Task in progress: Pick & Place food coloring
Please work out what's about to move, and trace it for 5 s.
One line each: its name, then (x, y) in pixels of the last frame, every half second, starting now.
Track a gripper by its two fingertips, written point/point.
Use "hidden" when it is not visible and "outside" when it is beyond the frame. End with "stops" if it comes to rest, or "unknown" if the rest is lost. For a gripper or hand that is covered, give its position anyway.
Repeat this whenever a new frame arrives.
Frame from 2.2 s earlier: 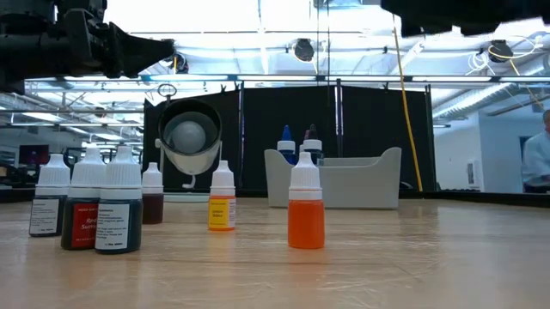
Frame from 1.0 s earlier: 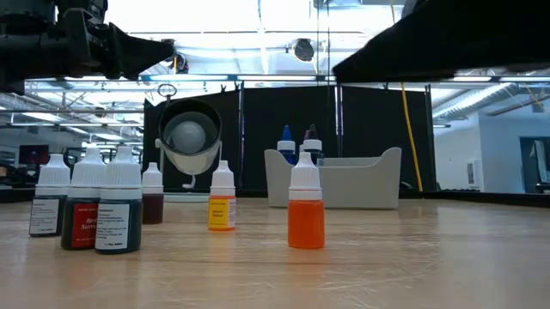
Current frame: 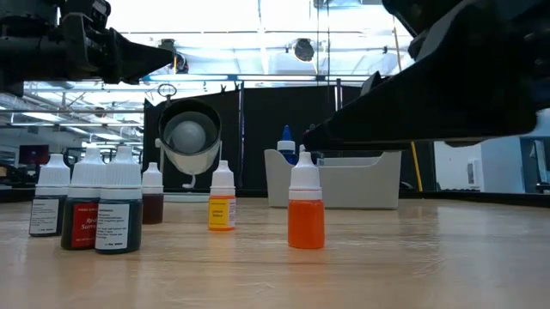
orange food coloring bottle: (306, 203) (306, 203) (309, 204) (312, 205) (315, 205) (308, 130) (326, 62) (351, 100) (349, 146) (337, 158) hidden
robot's right gripper: (325, 145)/(308, 156) (300, 107)/(284, 129) (270, 174)/(265, 176) (282, 189)/(272, 188) (283, 196)/(278, 195) (272, 139)/(268, 142) (310, 22)/(308, 26) (339, 108)/(341, 108) (339, 139)/(340, 141) (324, 159)/(326, 159) (332, 177)/(335, 177)

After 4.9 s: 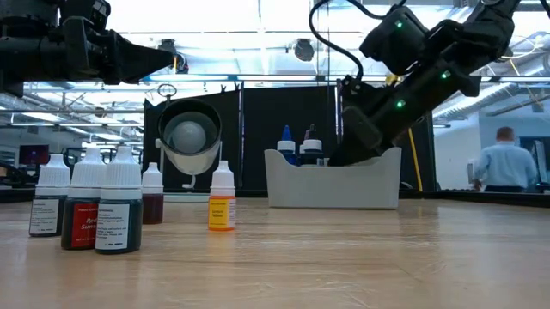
robot's right gripper: (330, 174)/(332, 174) (337, 182)/(340, 182) (337, 183)/(340, 182) (335, 181)/(341, 180) (330, 104)/(334, 106) (369, 13)/(368, 13) (419, 68)/(419, 68) (421, 72)/(421, 72) (438, 68)/(438, 68) (447, 100)/(447, 100) (444, 105)/(444, 105)

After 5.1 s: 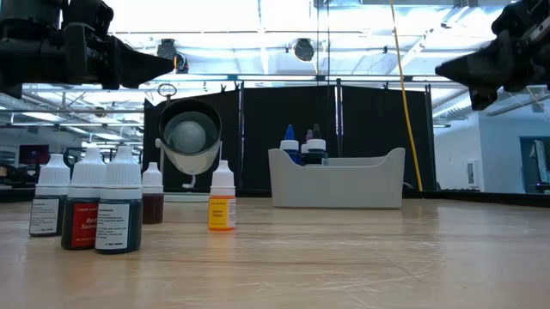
robot's left gripper: (177, 65)/(176, 64) (176, 47)/(175, 46) (159, 36)/(155, 32) (145, 39)/(141, 37) (89, 49)/(77, 45) (132, 84)/(121, 82) (128, 132)/(76, 126) (127, 152)/(92, 149) (108, 175)/(71, 173) (114, 184)/(77, 183) (114, 184)/(76, 183)
robot's right gripper: (442, 96)/(442, 96) (442, 92)/(442, 92) (437, 89)/(437, 89) (436, 83)/(436, 83) (436, 82)/(436, 82) (436, 82)/(436, 82) (441, 80)/(441, 80) stops

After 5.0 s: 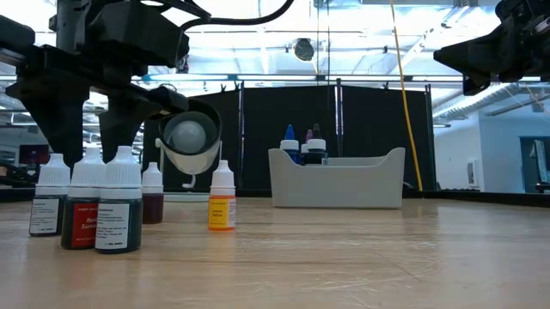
small blue food coloring bottle: hidden hidden hidden hidden hidden hidden hidden hidden (113, 149) (160, 95) (228, 48)
robot's left gripper: (114, 184)/(76, 183) (118, 183)/(80, 182) (119, 183)/(83, 182) (118, 205)/(83, 207) (112, 191)/(78, 191) (117, 190)/(83, 190) (106, 202)/(70, 203) (96, 202)/(80, 202) (104, 193)/(88, 193) (161, 109)/(148, 107) (230, 58)/(222, 55)

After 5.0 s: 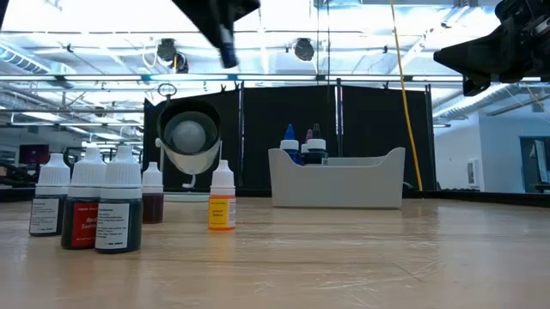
small blue food coloring bottle: (228, 48) (271, 30) (313, 66) (338, 93) (352, 114) (361, 129) (366, 133) (364, 115) (340, 77) (321, 47) (320, 46)
robot's left gripper: (230, 58)/(222, 55) (274, 37)/(270, 36) (315, 66)/(312, 67) (337, 91)/(334, 93) (351, 113)/(348, 114) (360, 136)/(356, 139) (370, 133)/(363, 137) (372, 131)/(370, 133) (354, 77)/(351, 78) (323, 51)/(321, 49) (321, 50)/(318, 49)
robot's right gripper: (441, 82)/(441, 82) (440, 82)/(440, 82) (440, 80)/(440, 80) (440, 80)/(440, 80) (440, 76)/(440, 76) (440, 76)/(440, 76) (440, 77)/(440, 77) (440, 83)/(440, 83) (431, 95)/(431, 95) (422, 132)/(422, 132) (397, 159)/(397, 159)

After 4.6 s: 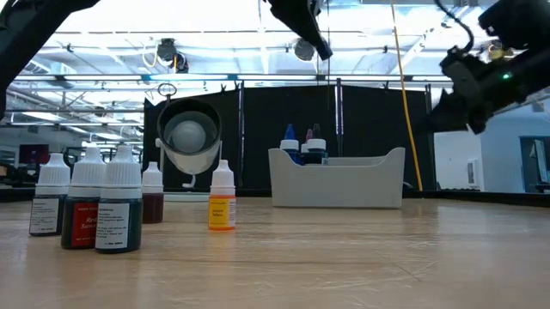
small blue food coloring bottle: (321, 47) (320, 45) (313, 56) (308, 84) (326, 92) (337, 91) (337, 100) (327, 120) (319, 142) (322, 147) hidden
white plastic caddy: (337, 181) (337, 181) (316, 180) (305, 180) (300, 179) (295, 177) (293, 177) (294, 180) stops
robot's left gripper: (322, 51)/(320, 49) (320, 50)/(318, 48) (316, 52)/(313, 50) (307, 89)/(303, 88) (328, 100)/(324, 101) (331, 106)/(330, 106) (337, 99)/(338, 100) (332, 109)/(333, 110) (319, 143)/(320, 144) (320, 151)/(320, 152) (321, 174)/(321, 176)
robot's right gripper: (418, 137)/(418, 137) (394, 164)/(394, 164) (369, 170)/(369, 170) (357, 173)/(357, 173) (355, 168)/(355, 168) (354, 161)/(354, 161) (358, 166)/(358, 166) (361, 171)/(361, 171) stops

